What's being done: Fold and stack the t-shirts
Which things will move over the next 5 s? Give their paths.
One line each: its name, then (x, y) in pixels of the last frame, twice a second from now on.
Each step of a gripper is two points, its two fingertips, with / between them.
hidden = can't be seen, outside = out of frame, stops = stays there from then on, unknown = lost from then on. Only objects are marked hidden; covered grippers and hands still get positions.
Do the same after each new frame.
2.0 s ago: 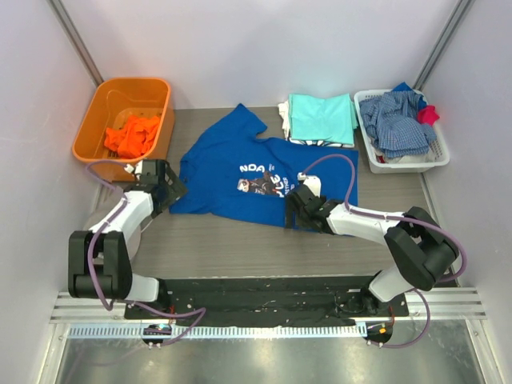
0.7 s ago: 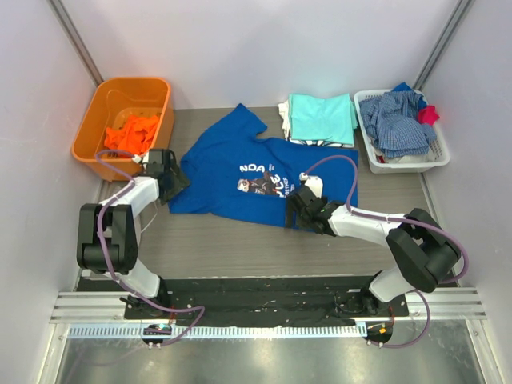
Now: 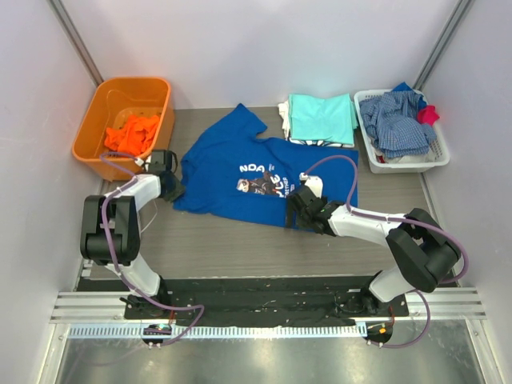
robot's left gripper: (178, 197)/(180, 195) (170, 192)/(175, 190) (164, 198)/(178, 191) (173, 200)/(181, 195) (175, 198)/(176, 197) (164, 201)/(168, 198) (150, 205)/(174, 193) (148, 196)/(172, 180) (151, 202)/(176, 186) (155, 203)/(180, 188) (155, 200)/(181, 186)
robot's right gripper: (290, 221)/(312, 221) (290, 221)/(312, 221) (290, 221)/(312, 221) (290, 220)/(312, 221) (290, 220)/(311, 220) (287, 218)/(308, 219) (292, 218)/(315, 219) (303, 220)/(325, 222) (311, 227)/(334, 232) (295, 203)/(320, 208) (248, 205)/(272, 205)

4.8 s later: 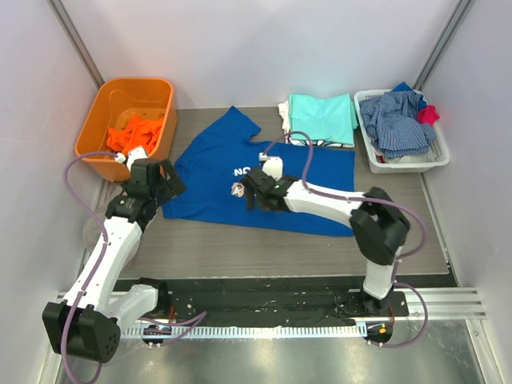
blue printed t-shirt: (257, 182) (257, 182) (256, 203) (268, 222) stops
robot's left gripper: (154, 198)/(180, 184) (155, 205)/(181, 191) (155, 208)/(181, 194) (154, 207)/(180, 194) (171, 168)/(197, 158) (190, 154)/(214, 150) (194, 152)/(218, 149) (199, 155)/(222, 152) stops
robot's right gripper: (255, 203)/(279, 203) (248, 207)/(271, 207) (248, 243)/(272, 237) (268, 260)/(294, 254) (314, 184)/(340, 192) (328, 182)/(352, 191) (337, 179)/(359, 189) (339, 174)/(362, 182) (343, 174)/(359, 179) (348, 172)/(348, 173) (348, 173)/(348, 173)

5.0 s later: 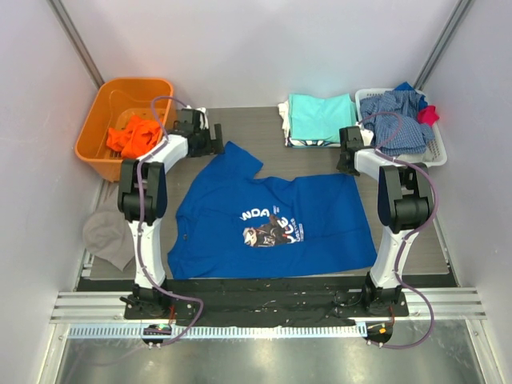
blue printed t-shirt: (268, 222) (268, 222) (268, 222) (268, 222) (268, 222) (268, 220) (268, 217) (270, 222) (271, 227) (272, 232) (272, 236)
robot's left gripper: (202, 155)/(224, 152) (215, 140)/(237, 139) (225, 145)/(240, 145) (226, 146)/(237, 146) (230, 147)/(230, 147) (226, 145)/(227, 145) (219, 133)/(220, 133) (201, 151)/(202, 151) (190, 175)/(191, 175) (183, 192)/(183, 192) (178, 209)/(178, 208)
robot's right gripper: (348, 173)/(348, 173) (348, 173)/(348, 173) (347, 173)/(347, 173) (347, 173)/(347, 173) (347, 173)/(347, 173) (349, 169)/(349, 169) (355, 165)/(355, 165) (360, 187)/(360, 187) (364, 195)/(364, 195) (368, 197)/(368, 197) (367, 205)/(367, 205)

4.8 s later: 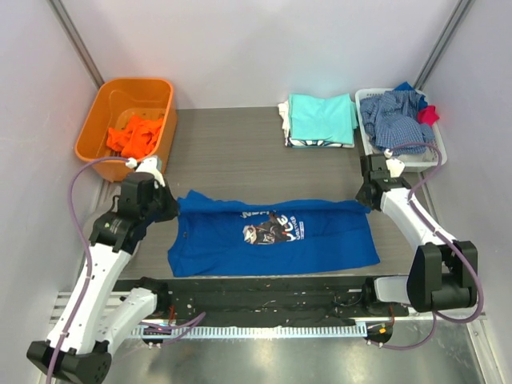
robot's left gripper: (178, 204)/(178, 204) (178, 212)/(179, 212) (180, 218)/(180, 218) (180, 218)/(181, 218) (180, 218)/(181, 218) (183, 211)/(185, 210) (169, 193)/(183, 186) (160, 198)/(176, 188) (162, 202)/(177, 193) stops
robot's right gripper: (367, 203)/(367, 203) (367, 210)/(367, 210) (367, 221)/(367, 221) (369, 222)/(371, 223) (362, 212)/(376, 223) (301, 198)/(317, 200) (238, 188)/(252, 182) (206, 203)/(216, 192) (204, 223)/(211, 213) (210, 225)/(214, 219) (217, 224)/(217, 224)

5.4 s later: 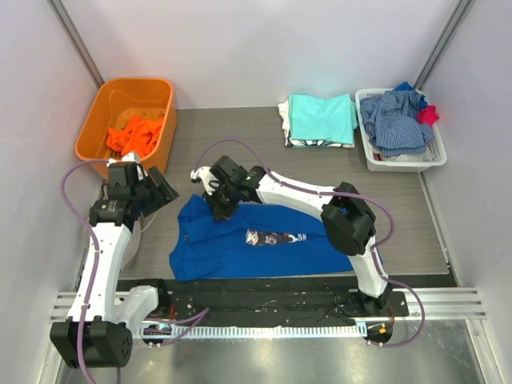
robot's right gripper: (215, 220)/(215, 220) (218, 253)/(218, 253) (224, 259)/(229, 252) (236, 223)/(248, 213) (227, 229)/(238, 218) (220, 234)/(229, 220) (220, 232)/(227, 220) (224, 236)/(231, 225) (228, 233)/(229, 232) (226, 238)/(227, 235) (234, 254)/(236, 250)

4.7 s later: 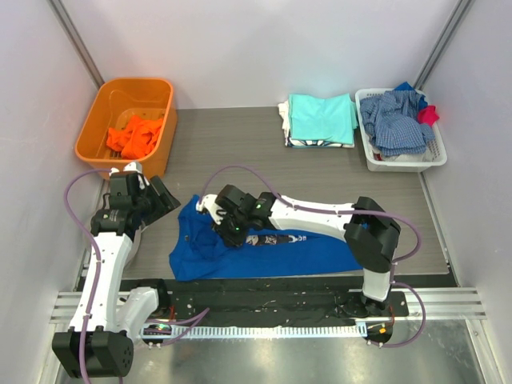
robot's left gripper: (164, 212)/(179, 202) (164, 212)/(179, 202) (166, 213)/(180, 204) (166, 214)/(180, 204) (166, 214)/(180, 205) (166, 214)/(180, 205) (170, 212)/(183, 203) (181, 209)/(191, 199) (187, 217)/(196, 209) (174, 209)/(187, 198) (171, 216)/(185, 204)
robot's right gripper: (227, 245)/(228, 242) (237, 257)/(241, 249) (247, 256)/(255, 243) (230, 229)/(241, 217) (229, 240)/(239, 227) (234, 261)/(241, 247) (244, 231)/(258, 218) (300, 203)/(323, 201) (302, 212)/(324, 210) (245, 209)/(262, 196) (238, 214)/(250, 198)

